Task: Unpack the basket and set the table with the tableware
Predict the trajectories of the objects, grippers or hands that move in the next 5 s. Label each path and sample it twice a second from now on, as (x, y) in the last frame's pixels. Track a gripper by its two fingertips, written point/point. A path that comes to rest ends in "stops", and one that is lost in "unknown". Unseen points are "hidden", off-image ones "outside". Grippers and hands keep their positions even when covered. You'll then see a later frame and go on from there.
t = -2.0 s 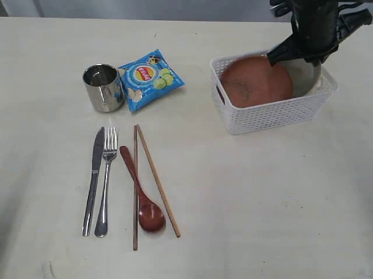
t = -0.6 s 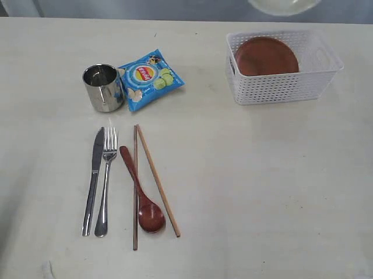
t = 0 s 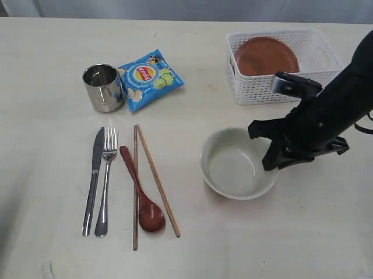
white ceramic bowl: (240, 164) (240, 171) stops
red-brown wooden spoon: (142, 194) (142, 194) (142, 194) (142, 194) (142, 194) (142, 194) (143, 193) (142, 185) (181, 148) (219, 142) (227, 153)
robot's right gripper: (266, 164)/(269, 165) (257, 170)/(283, 172) (207, 139)/(227, 132) (138, 190)/(165, 172) (133, 197)/(157, 179) (127, 192)/(151, 175) (134, 192)/(146, 184) (138, 189)/(142, 186) (167, 140)/(171, 137) (226, 145)/(230, 143) (213, 154)/(237, 144)

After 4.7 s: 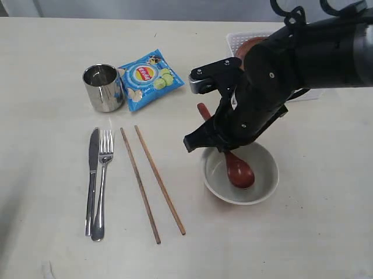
white ceramic bowl: (240, 171) (240, 171) (240, 171) (236, 173) (225, 176) (215, 178) (209, 180) stops
red-brown wooden spoon: (227, 151) (228, 154) (229, 157) (226, 160) (217, 162) (209, 165) (203, 166) stops
robot's right gripper: (221, 147)/(225, 145) (212, 144)/(237, 134) (289, 142)/(306, 139) (303, 153)/(303, 153) (280, 165)/(281, 165) (255, 178)/(255, 178) (245, 155)/(248, 154) (180, 137)/(201, 127) (111, 183)/(131, 171) (129, 189)/(146, 176) (137, 188)/(140, 186)

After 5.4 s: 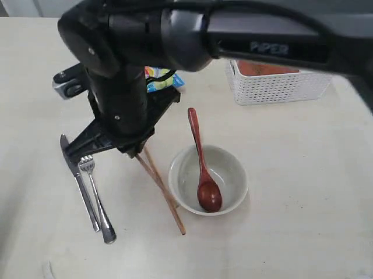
darker wooden chopstick: (139, 158) (171, 164) (202, 170) (208, 174) stops
robot's left gripper: outside outside outside outside outside outside outside outside outside outside (30, 162)/(39, 160)
robot's right gripper: (131, 153)/(134, 151) (221, 144)/(225, 144) (206, 165)/(209, 166) (194, 164)/(220, 167) (203, 128)/(233, 126) (330, 19)/(330, 19) outside stops

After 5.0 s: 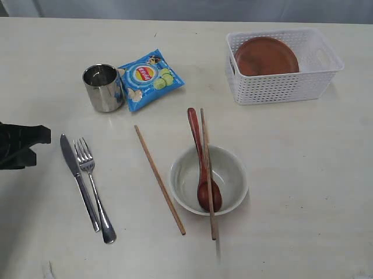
steel table knife: (79, 181) (79, 181) (80, 182) (83, 182) (85, 182) (86, 182) (89, 182) stops
steel fork: (95, 190) (95, 190) (95, 190) (97, 190) (100, 189) (103, 189) (106, 189) stops
robot's left gripper: (30, 162)/(39, 160) (46, 160)/(46, 160) (62, 146)/(62, 146) (79, 143)/(79, 143) (83, 144)/(83, 144) (89, 144)/(89, 144) (96, 147)/(96, 147) (94, 139)/(94, 139) (115, 193)/(115, 193) (139, 209)/(139, 209) (132, 224)/(132, 224)

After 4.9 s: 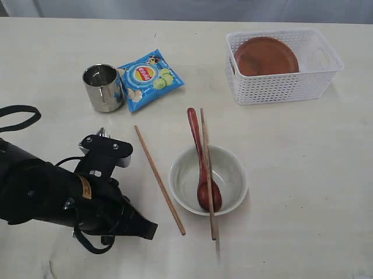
steel fork: (107, 189) (103, 189) (100, 188) (100, 188) (100, 188) (101, 184) stops
robot's left gripper: (133, 223)/(133, 223) (109, 210)/(109, 210) (109, 201)/(109, 201) (89, 266)/(89, 266) (93, 265)/(93, 265) (89, 249)/(89, 249) (103, 224)/(103, 224) (72, 154)/(72, 154) (18, 135)/(18, 135) outside outside
robot's right gripper: outside outside outside outside outside outside outside (266, 98)/(284, 89) (131, 107)/(157, 94) (112, 155)/(134, 141) (137, 151)/(156, 141)

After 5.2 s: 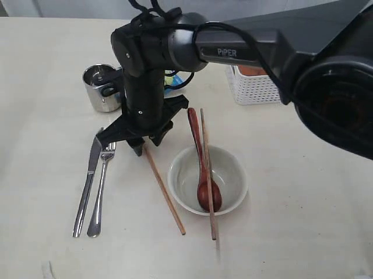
lighter wooden chopstick: (160, 180) (167, 173) (156, 171) (141, 144) (177, 125) (228, 145) (211, 174) (214, 166) stops
robot's right gripper: (137, 153)/(156, 143) (146, 152)/(150, 150) (137, 147)/(139, 145) (113, 118)/(116, 117) (151, 46)/(155, 46) (212, 130)/(216, 130) (204, 137)/(207, 137) (206, 131)/(209, 131) (205, 128)/(209, 129) (196, 128)/(218, 129) (225, 153)/(247, 148)

